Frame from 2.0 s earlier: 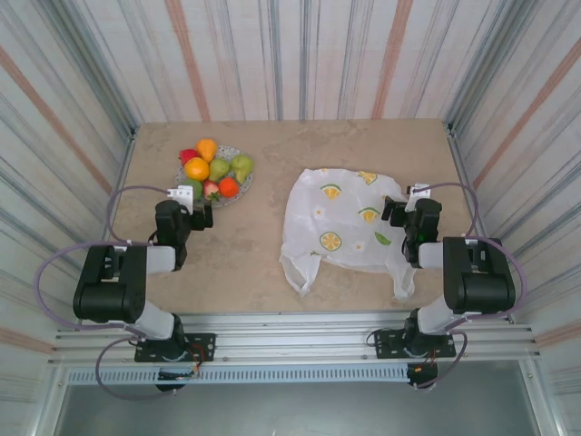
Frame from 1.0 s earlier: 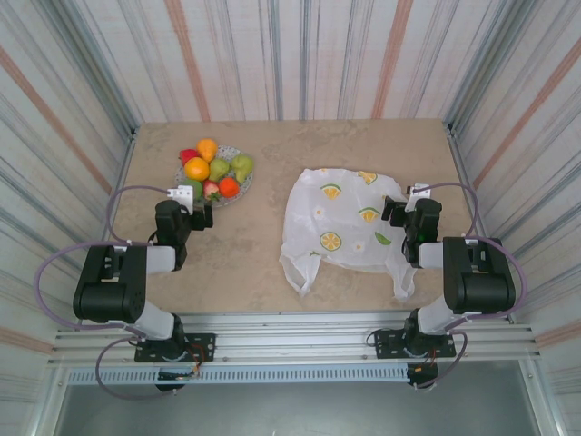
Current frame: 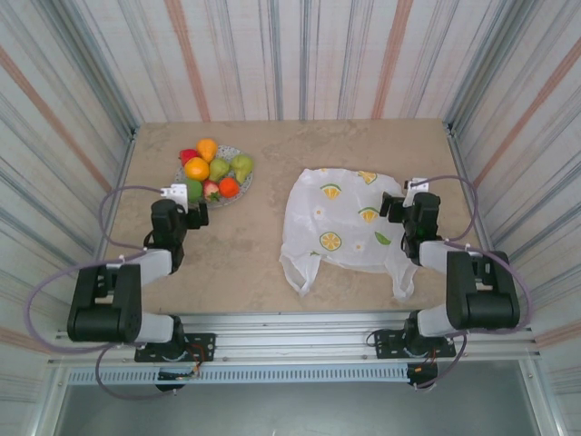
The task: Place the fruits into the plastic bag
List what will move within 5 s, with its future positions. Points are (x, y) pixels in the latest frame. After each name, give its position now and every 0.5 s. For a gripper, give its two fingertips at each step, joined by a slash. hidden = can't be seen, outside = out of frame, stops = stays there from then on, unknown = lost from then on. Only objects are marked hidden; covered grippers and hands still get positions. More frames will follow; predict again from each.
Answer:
white plastic bag with lemon print: (345, 223) (345, 223) (345, 223) (345, 223) (346, 220) (336, 216) stops
robot's left gripper: (172, 201)/(203, 200) (147, 201)/(176, 185) (231, 221)/(256, 213) (282, 252)/(305, 252) (295, 242)/(295, 242) (264, 219)/(264, 219) (263, 216)/(263, 216) (256, 217)/(267, 216) (260, 221)/(284, 235) (286, 222)/(289, 224) (280, 211)/(280, 211)
robot's right gripper: (385, 194)/(415, 196) (402, 171)/(433, 181) (362, 191)/(390, 202) (350, 208)/(378, 217) (344, 213)/(374, 217) (316, 227)/(340, 216) (293, 243)/(305, 228) (298, 223)/(298, 223) (301, 214)/(301, 214) (302, 212)/(302, 212) (304, 223)/(316, 213)

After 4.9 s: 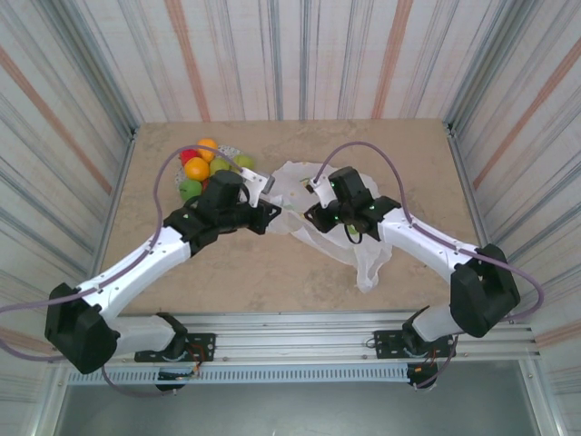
white plastic bag with lemon print: (334, 213) (331, 215) (329, 216) (327, 214) (330, 218) (335, 224) (338, 224) (342, 217) (347, 210) (340, 208) (340, 208)
robot's left gripper: (280, 211)/(280, 211) (281, 212)/(281, 212) (281, 212)/(281, 212) (279, 211)/(280, 211) (270, 203)/(276, 204) (238, 203)/(268, 204) (253, 233)/(282, 241) (254, 195)/(284, 202) (263, 195)/(291, 203) (202, 196)/(231, 189) (174, 200)/(197, 183)
robot's right gripper: (306, 216)/(316, 208) (294, 227)/(308, 211) (297, 227)/(310, 213) (313, 228)/(324, 216) (324, 204)/(324, 204) (334, 201)/(334, 201) (335, 193)/(335, 193) (340, 188)/(340, 188) (348, 183)/(348, 183) (340, 178)/(340, 178) (338, 180)/(338, 180)

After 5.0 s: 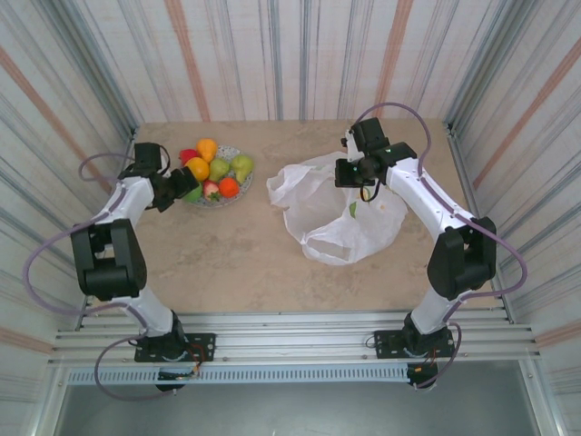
white plastic bag with lemon print: (340, 208) (340, 208) (340, 208) (340, 208) (339, 209) (338, 210) (338, 211) (331, 212) (324, 210) (318, 210) (312, 213)
round green lime: (191, 190) (191, 190) (192, 190) (192, 190) (225, 205) (257, 220) (289, 234) (297, 229) (298, 236) (307, 221) (315, 218)
robot's left gripper: (174, 200)/(197, 183) (178, 194)/(199, 179) (181, 196)/(200, 182) (183, 196)/(200, 184) (183, 197)/(199, 186) (178, 202)/(195, 190) (278, 234)/(296, 235) (293, 219)/(311, 218) (286, 241)/(306, 245) (296, 216)/(316, 222) (300, 215)/(323, 222)
robot's right gripper: (338, 180)/(338, 180) (338, 180)/(338, 180) (338, 181)/(338, 181) (338, 183)/(338, 183) (338, 184)/(338, 184) (341, 179)/(341, 179) (338, 174)/(338, 174) (332, 178)/(332, 178) (327, 172)/(327, 172) (320, 179)/(320, 180) (324, 180)/(324, 181)

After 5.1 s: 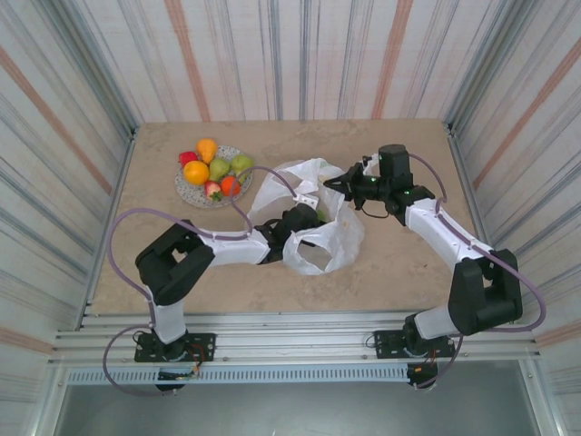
white plastic bag with lemon print: (311, 213) (315, 210) (320, 205) (316, 209) stops
strawberry with green leaves: (212, 191) (212, 191) (212, 191) hidden (212, 191) (212, 191) (211, 191) (209, 191) (207, 192) (222, 201) (265, 219)
robot's left gripper: (300, 217)/(324, 224) (304, 210)/(330, 219) (290, 214)/(311, 226) (238, 187)/(258, 188) (194, 195)/(217, 180) (200, 193)/(221, 180) (201, 195)/(219, 184) (201, 198)/(218, 187) (202, 196)/(216, 188) (199, 200)/(212, 192) (262, 216)/(275, 217)
robot's right gripper: (324, 184)/(324, 184) (339, 186)/(339, 186) (350, 176)/(350, 176) (350, 178)/(350, 178) (347, 175)/(347, 175) stops

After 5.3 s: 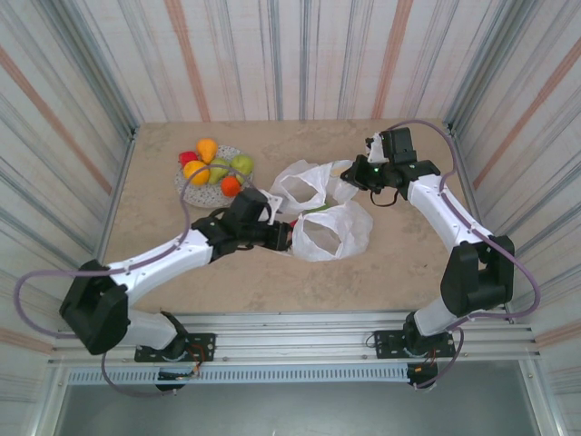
strawberry with green leaves: (290, 230) (313, 214) hidden hidden (338, 230) (338, 231) (338, 232) hidden hidden hidden hidden
large round orange: (196, 173) (196, 173) (196, 173) (196, 173) (196, 173) (196, 173) (196, 173) (196, 173) (196, 175) (202, 186) (250, 201)
robot's left gripper: (284, 233)/(298, 236) (307, 217)/(321, 220) (319, 220)/(337, 221) (312, 220)/(332, 223) (279, 214)/(299, 221) (217, 187)/(240, 182) (176, 187)/(198, 169) (182, 180)/(203, 164) (188, 180)/(205, 168) (184, 192)/(201, 178) (261, 212)/(279, 214)

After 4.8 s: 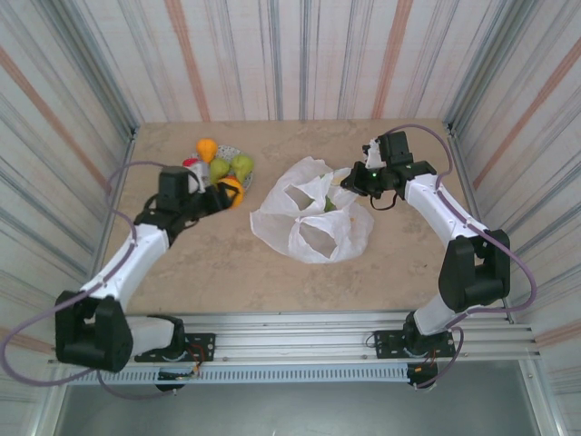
large round orange: (229, 193) (274, 212) (315, 229) (320, 239) stops
robot's left gripper: (218, 199)/(236, 191) (283, 228)/(301, 233) (308, 227)/(327, 232) (307, 227)/(329, 235) (301, 218)/(323, 228) (264, 207)/(284, 215) (192, 181)/(217, 170) (173, 164)/(200, 155) (176, 166)/(202, 160) (181, 169)/(202, 165) (183, 169)/(200, 165)

